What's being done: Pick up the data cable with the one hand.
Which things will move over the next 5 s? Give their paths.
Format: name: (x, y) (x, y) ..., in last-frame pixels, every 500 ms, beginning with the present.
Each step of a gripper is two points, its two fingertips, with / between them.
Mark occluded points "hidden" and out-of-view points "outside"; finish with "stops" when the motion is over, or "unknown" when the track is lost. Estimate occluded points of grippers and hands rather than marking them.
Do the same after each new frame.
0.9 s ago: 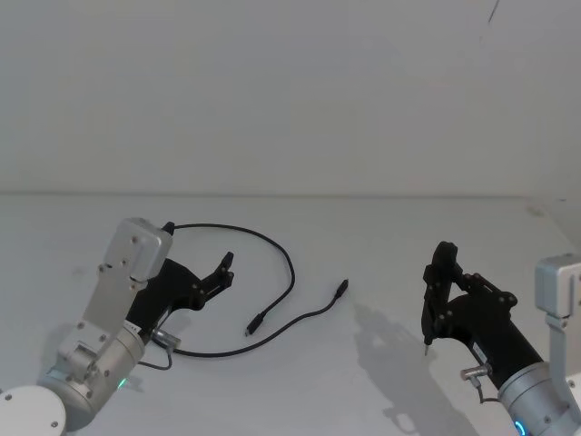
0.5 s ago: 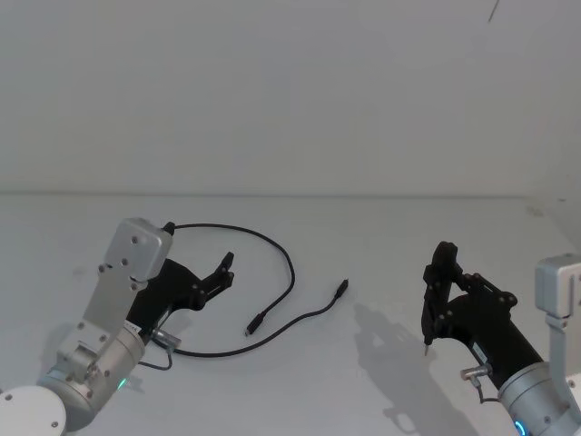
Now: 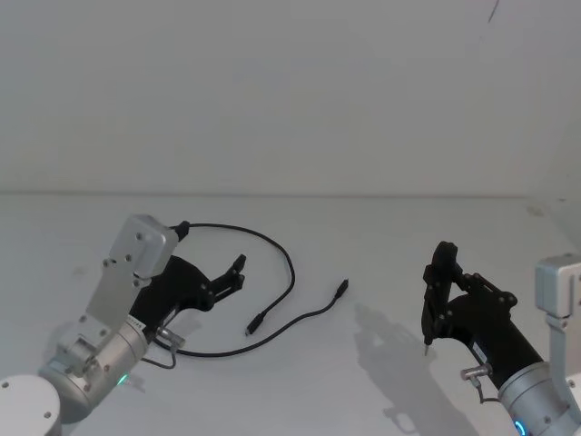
black data cable: (227, 290) (227, 290) (227, 290) (227, 290) (227, 290) (227, 290) (227, 290) (227, 288) (226, 286) (221, 282) (219, 280)
left gripper: (186, 223)/(243, 256) (221, 243)/(271, 281) (238, 267)/(282, 307) (254, 280)/(294, 320) (268, 285)/(307, 325) (282, 291)/(320, 330) (295, 301)/(320, 328) (296, 301)/(311, 318) (297, 301)/(302, 309) (282, 281)/(286, 288) (275, 272)/(279, 280)

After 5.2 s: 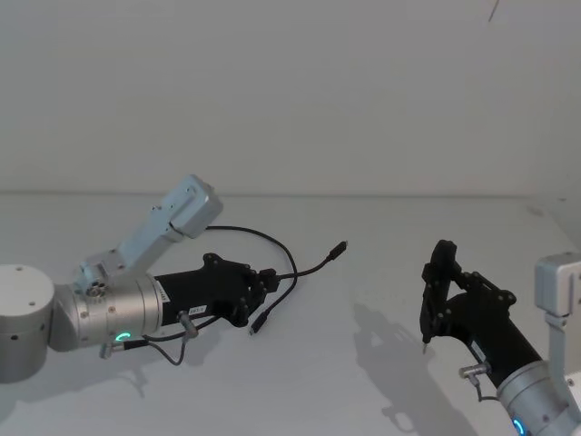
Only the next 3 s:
black screwdriver: (435, 292) (408, 249) (399, 233) (389, 217) (380, 201) (377, 194) (374, 187)
right gripper: (428, 266)/(446, 260) (404, 223)/(423, 217) (396, 206)/(415, 200) (388, 189)/(407, 184) (379, 173)/(399, 167) (376, 166)/(395, 161) (372, 160)/(391, 155)

